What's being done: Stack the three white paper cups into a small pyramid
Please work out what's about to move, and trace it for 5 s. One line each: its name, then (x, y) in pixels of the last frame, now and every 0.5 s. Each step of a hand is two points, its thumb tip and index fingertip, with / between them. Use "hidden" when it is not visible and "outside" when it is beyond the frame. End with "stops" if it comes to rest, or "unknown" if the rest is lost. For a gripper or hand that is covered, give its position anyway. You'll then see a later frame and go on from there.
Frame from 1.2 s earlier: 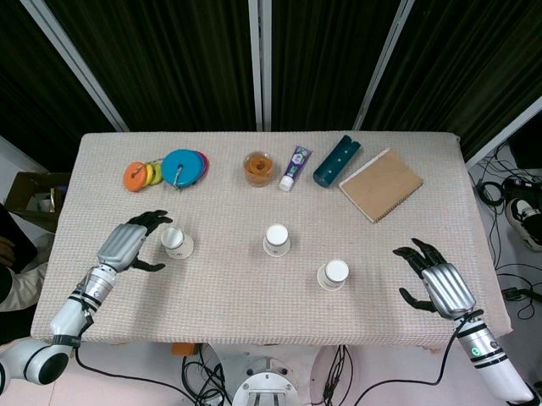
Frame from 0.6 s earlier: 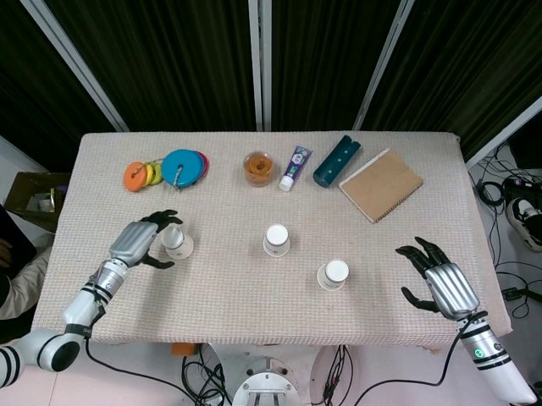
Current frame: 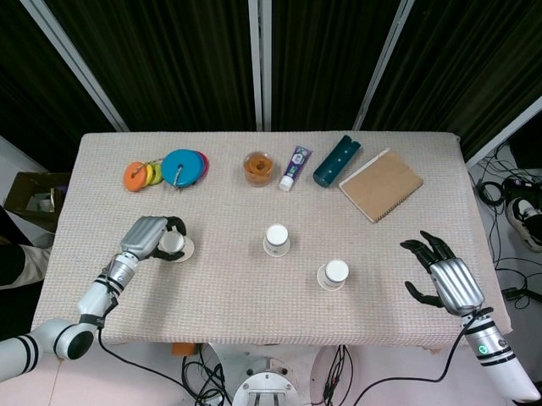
white paper cup: (176, 245) (206, 237) (231, 236) (242, 238) (246, 239) stops
left robot hand: (184, 253)/(185, 233) (213, 245)/(215, 226) (237, 245)/(241, 226) (248, 245)/(252, 227) (252, 247)/(258, 227) (253, 247)/(262, 224) (250, 249)/(263, 219) (230, 245)/(242, 207) (181, 242)/(188, 198) (150, 252)/(153, 206) (145, 254)/(147, 208)
right robot hand: (406, 282)/(401, 244) (417, 270)/(412, 229) (421, 272)/(417, 232) (424, 274)/(421, 234) (426, 275)/(424, 235) (427, 275)/(425, 235) (426, 276)/(424, 235) (410, 280)/(403, 237) (367, 286)/(350, 243) (339, 282)/(320, 252) (342, 278)/(327, 255)

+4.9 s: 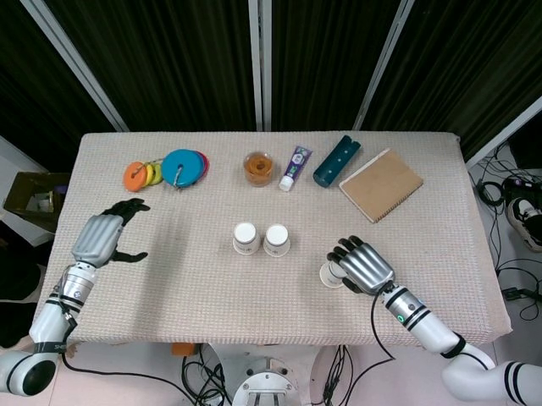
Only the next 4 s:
white paper cup: (335, 272) (306, 250) (268, 232) (257, 228) stops
left robot hand: (147, 254)/(150, 208) (138, 258)/(139, 213) (133, 264)/(134, 219) (133, 267)/(134, 221) (134, 267)/(135, 222) (135, 267)/(135, 221) (135, 266)/(135, 221) (108, 264)/(107, 218) (73, 285)/(67, 240)
right robot hand: (343, 280)/(328, 257) (314, 257)/(296, 234) (275, 240)/(253, 216) (262, 237)/(239, 211) (264, 237)/(242, 211) (264, 239)/(239, 211) (268, 239)/(240, 208) (315, 228)/(290, 183) (437, 262)/(445, 212)

